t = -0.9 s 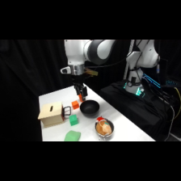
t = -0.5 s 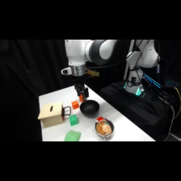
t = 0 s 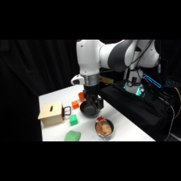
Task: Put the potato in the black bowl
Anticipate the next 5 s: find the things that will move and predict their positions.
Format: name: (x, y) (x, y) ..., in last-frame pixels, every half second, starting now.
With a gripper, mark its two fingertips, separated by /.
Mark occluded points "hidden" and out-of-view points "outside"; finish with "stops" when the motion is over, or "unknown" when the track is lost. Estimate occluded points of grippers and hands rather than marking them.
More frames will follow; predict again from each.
brown plush potato with red hat: (103, 127) (103, 127) (103, 127) (102, 127) (102, 128) (101, 127) (100, 121) (93, 110) (91, 100) (90, 104) (90, 108)
gripper: (89, 104)/(98, 112) (97, 113)/(107, 121) (100, 119)/(111, 127) (101, 124)/(109, 130) (102, 126)/(104, 129) (102, 125)/(104, 126) (101, 118)/(102, 119) (95, 108)/(96, 109) (93, 98)/(93, 99) (89, 100)/(90, 101) (89, 100)/(93, 104)

